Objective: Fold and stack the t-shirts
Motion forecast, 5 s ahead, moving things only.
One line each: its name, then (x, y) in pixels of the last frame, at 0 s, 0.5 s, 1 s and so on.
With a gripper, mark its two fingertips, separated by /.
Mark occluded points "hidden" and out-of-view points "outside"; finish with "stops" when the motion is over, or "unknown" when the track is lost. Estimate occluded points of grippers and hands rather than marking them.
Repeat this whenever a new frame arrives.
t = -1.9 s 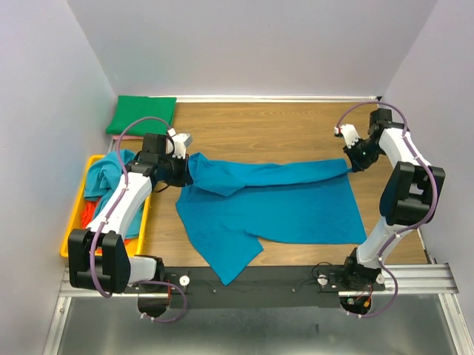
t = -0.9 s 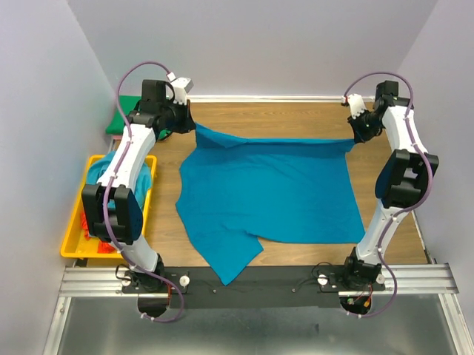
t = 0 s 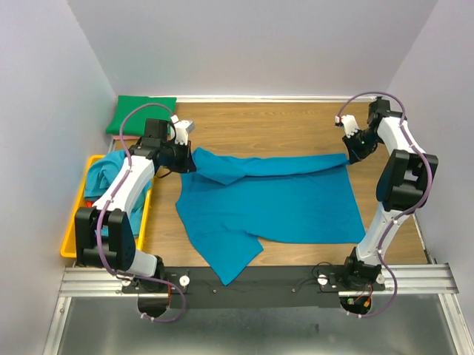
teal blue t-shirt: (264, 206) (264, 208) (264, 208) (264, 208) (266, 203) (267, 196) stops
robot's left gripper: (196, 168)/(196, 168) (199, 183)/(199, 183) (198, 154)/(207, 160) (194, 147)/(201, 150) (190, 159)/(192, 160) (191, 150)/(194, 151) (191, 157)/(197, 158) (193, 176)/(199, 177) (205, 178)/(211, 179) (203, 177)/(208, 178) (203, 177)/(205, 178)
robot's right gripper: (350, 163)/(350, 163) (350, 171)/(350, 171) (348, 166)/(355, 161) (335, 154)/(339, 152) (333, 163)/(335, 161) (335, 151)/(340, 149) (293, 136)/(298, 132) (249, 174)/(254, 172) (240, 179)/(247, 178) (237, 183)/(244, 182) (239, 184)/(240, 184)

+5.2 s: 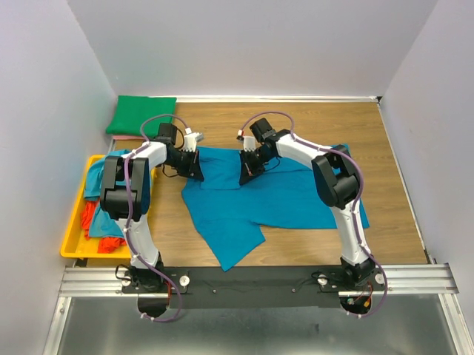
teal blue t-shirt: (267, 196) (267, 196) (267, 196) (267, 196) (267, 196) (267, 196) (263, 194) (256, 192) stops
robot's left gripper: (204, 179)/(204, 179) (203, 180)/(203, 180) (206, 186)/(206, 186) (212, 190)/(212, 190) (212, 182)/(213, 182) (191, 150)/(191, 150) (188, 156)/(188, 156) (179, 145)/(180, 145) (185, 133)/(190, 134) (184, 140)/(190, 140) (188, 139)/(188, 139)
robot's right gripper: (240, 184)/(240, 184) (241, 184)/(241, 184) (245, 183)/(245, 183) (247, 186)/(247, 186) (250, 187)/(252, 187) (242, 174)/(246, 171) (266, 160)/(271, 158) (317, 153)/(322, 152) (317, 150)/(322, 148) (319, 149)/(324, 148) (321, 147)/(327, 145)

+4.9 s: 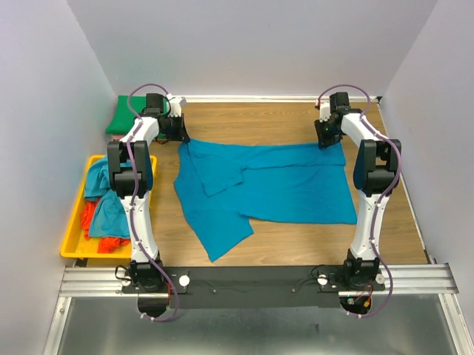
teal blue t-shirt: (258, 190) (258, 184) (258, 184) (258, 184) (260, 179) stops
robot's left gripper: (189, 140)/(189, 140) (184, 137)/(184, 137) (182, 129)/(187, 130) (199, 162)/(202, 164) (192, 157)/(199, 160) (194, 177)/(198, 186) (196, 195)/(199, 205) (199, 209)/(199, 220) (202, 209)/(203, 218) (198, 214)/(198, 214) (195, 202)/(195, 202)
robot's right gripper: (320, 148)/(325, 147) (322, 144)/(329, 142) (319, 137)/(331, 133) (323, 167)/(330, 164) (325, 161)/(336, 156) (341, 200)/(346, 192) (344, 212)/(348, 204) (349, 206)/(349, 206) (349, 205)/(349, 205) (351, 204)/(351, 204) (358, 194)/(358, 194)

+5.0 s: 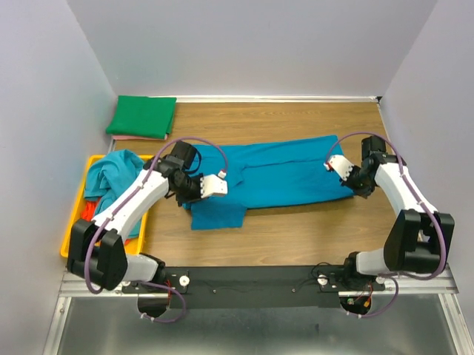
teal blue t-shirt: (261, 179) (262, 172) (263, 169) stops
robot's left gripper: (195, 202)/(195, 202) (199, 180)/(199, 180) (203, 163)/(203, 163) (200, 163)/(200, 163) (199, 165)/(199, 165) (198, 163)/(198, 164) (187, 165)/(191, 172) (187, 186)/(189, 187) (184, 185)/(187, 188) (190, 179)/(195, 184) (196, 189)/(201, 193)
robot's right gripper: (358, 194)/(358, 194) (355, 178)/(355, 178) (352, 173)/(352, 173) (350, 166)/(350, 166) (345, 164)/(345, 164) (344, 165)/(345, 163) (346, 165)/(355, 160) (337, 181)/(342, 180) (339, 183)/(345, 182) (292, 167)/(299, 163) (247, 186)/(254, 184)

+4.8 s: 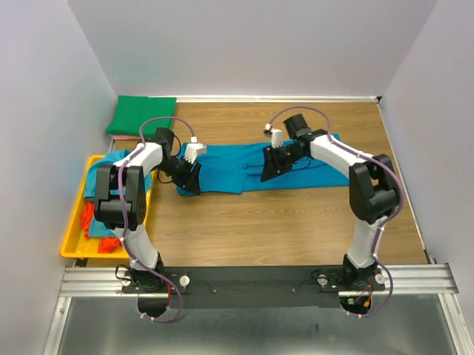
robot's left gripper: (195, 189)/(200, 193) (196, 189)/(202, 192) (196, 190)/(202, 193) (198, 190)/(200, 191) (199, 187)/(199, 187) (200, 170)/(200, 170) (200, 172)/(200, 172) (200, 173)/(200, 173) (200, 173)/(200, 173) (202, 156)/(202, 156) (205, 141)/(205, 141)
robot's right gripper: (261, 180)/(267, 178) (241, 191)/(248, 189) (235, 195)/(241, 194) (237, 194)/(237, 194) (237, 189)/(237, 189) (234, 184)/(238, 183) (235, 191)/(240, 190) (234, 193)/(239, 193) (236, 193)/(236, 193) (235, 171)/(235, 171) (242, 160)/(242, 160)

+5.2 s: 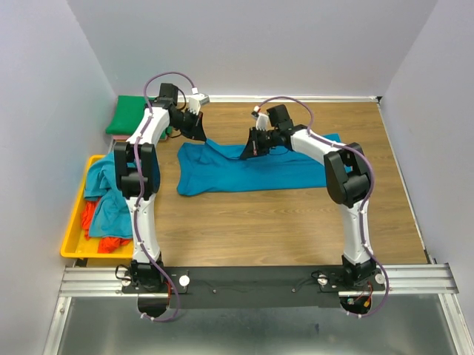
teal blue t-shirt: (264, 166) (264, 166) (264, 166) (264, 166) (264, 166) (260, 172) (254, 181) (254, 183) (251, 182) stops
robot's left gripper: (206, 139)/(206, 139) (204, 150)/(204, 150) (200, 167)/(200, 167) (196, 159)/(199, 161) (217, 164)/(218, 165) (220, 160)/(220, 160) (227, 126)/(228, 127) (227, 144)/(227, 144) (235, 143)/(235, 143) (226, 125)/(236, 134) (228, 137)/(231, 140)
robot's right gripper: (240, 158)/(240, 158) (243, 161)/(243, 161) (244, 172)/(244, 172) (254, 161)/(260, 161) (298, 149)/(303, 147) (311, 169)/(315, 168) (294, 197)/(298, 194) (286, 199)/(288, 198) (271, 220)/(273, 219) (269, 174)/(275, 170) (267, 144)/(270, 143)

